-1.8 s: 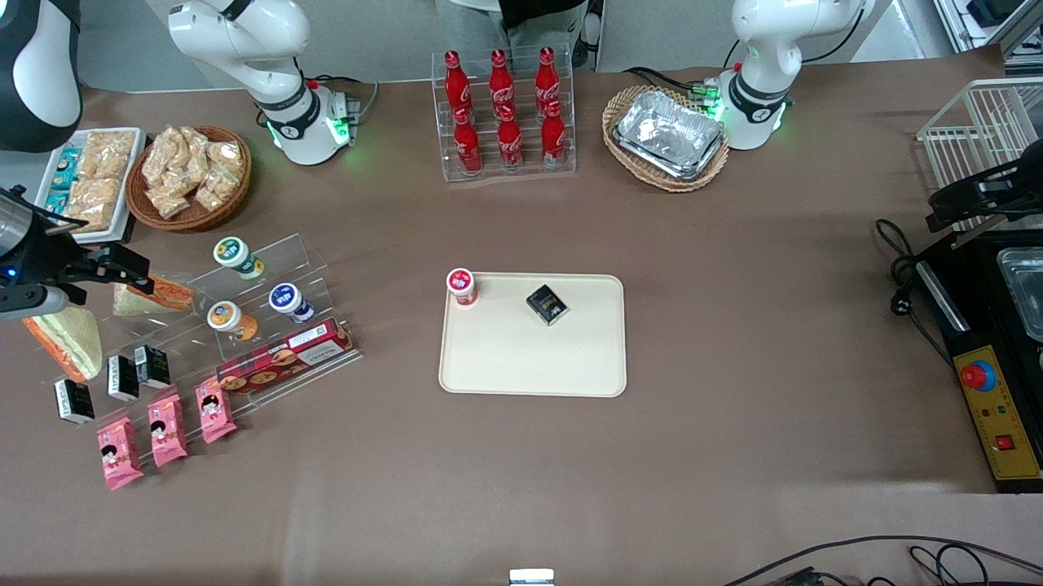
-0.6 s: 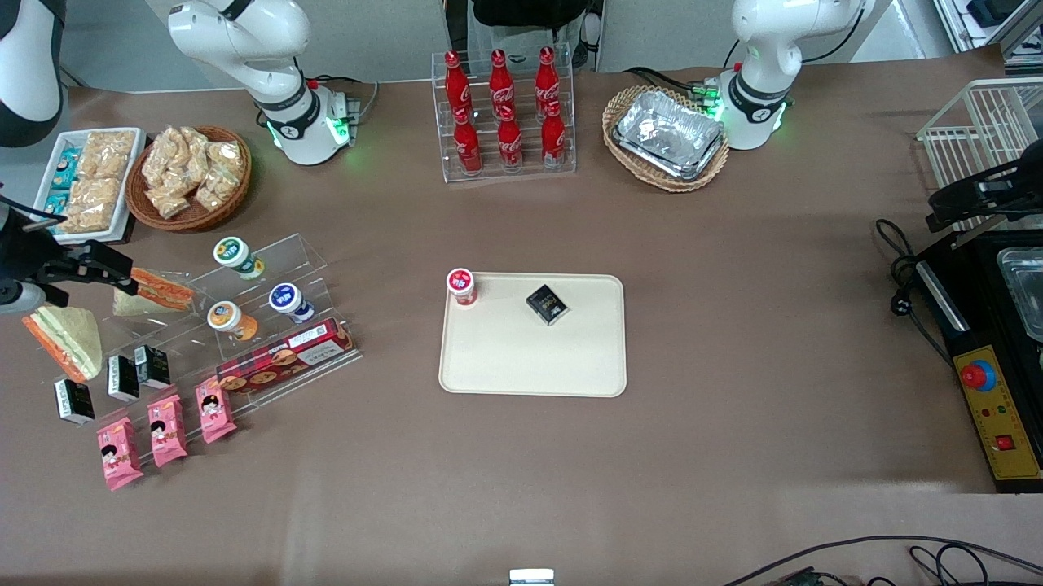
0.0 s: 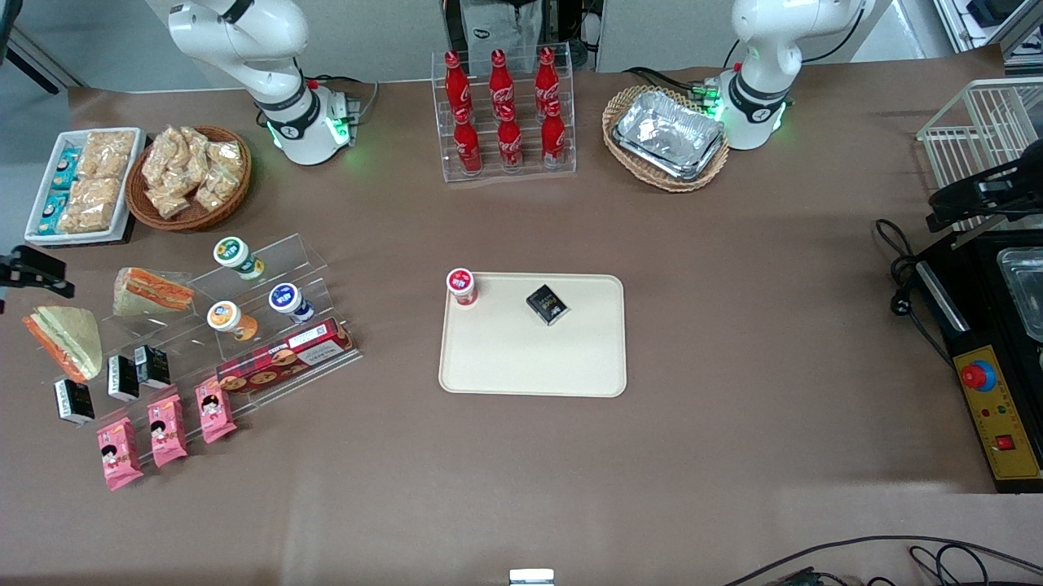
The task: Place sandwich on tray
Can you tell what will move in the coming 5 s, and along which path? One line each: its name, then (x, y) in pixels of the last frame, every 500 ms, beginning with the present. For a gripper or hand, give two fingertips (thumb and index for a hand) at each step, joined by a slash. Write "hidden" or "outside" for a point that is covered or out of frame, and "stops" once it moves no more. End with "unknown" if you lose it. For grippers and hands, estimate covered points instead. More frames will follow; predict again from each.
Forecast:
gripper: (9, 307)/(73, 293) outside/(36, 285) outside/(40, 305) (13, 343)/(65, 326) (28, 342)/(78, 326) (30, 343)/(80, 324) (33, 343)/(82, 323) (35, 343)/(84, 323) (47, 341)/(88, 323) (63, 337)/(84, 328) (42, 344)/(55, 340)

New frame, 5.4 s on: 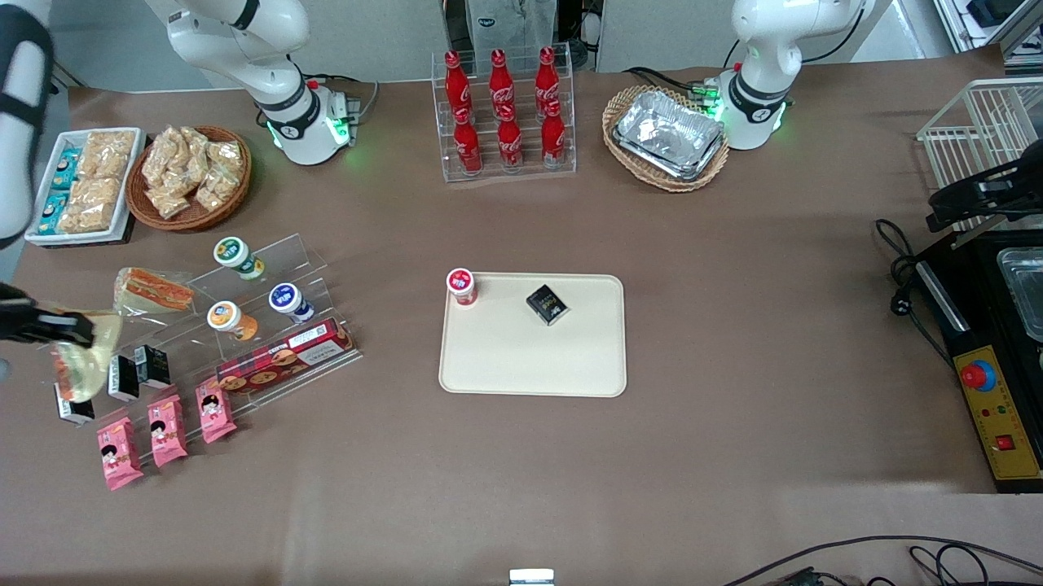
wrapped triangular sandwich: (85, 352) (190, 335) (314, 323) (411, 331) (475, 347) (507, 357) (516, 361) stops
gripper: (82, 342)/(94, 342) (188, 326)/(199, 331) (323, 311)/(330, 321) (420, 327)/(423, 337) (493, 345)/(495, 355) (512, 357)/(513, 366) (522, 361)/(523, 370) (525, 363)/(524, 372) (525, 362)/(525, 375) (522, 351)/(520, 390) (523, 353)/(521, 394)

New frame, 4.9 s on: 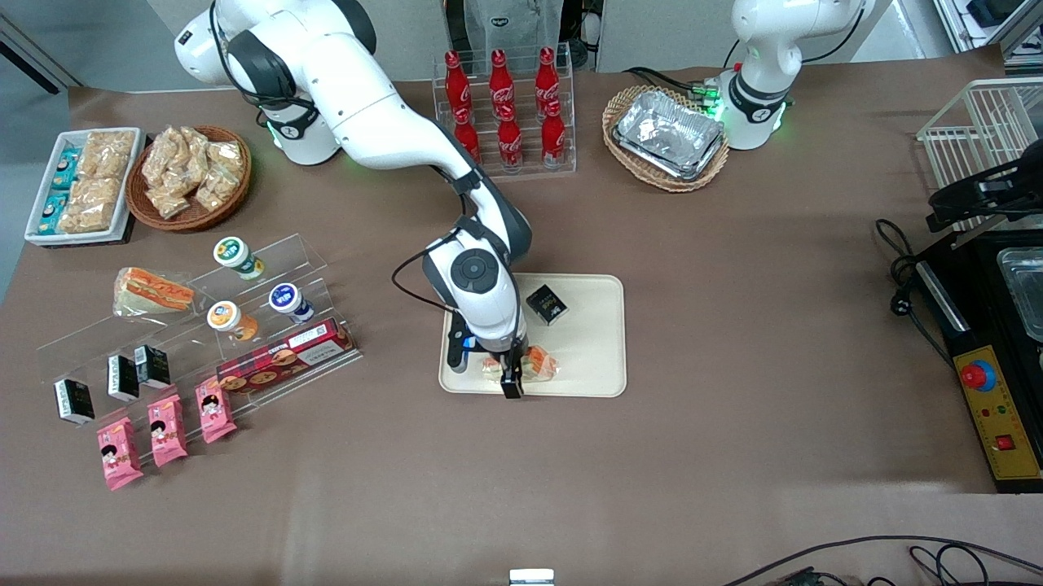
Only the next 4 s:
human hand on the left: outside outside outside outside (515, 10)/(510, 18) outside outside (447, 11)/(443, 20) outside
human hand on the right: outside outside outside outside outside outside (566, 20)/(568, 32) (588, 20)/(590, 29) outside
gripper: (522, 353)/(520, 393) (516, 330)/(520, 373) (439, 299)/(465, 342) (296, 321)/(345, 344) (161, 349)/(219, 345) (106, 336)/(163, 327) (109, 306)/(164, 296) (110, 298)/(165, 289) (109, 294)/(164, 285)

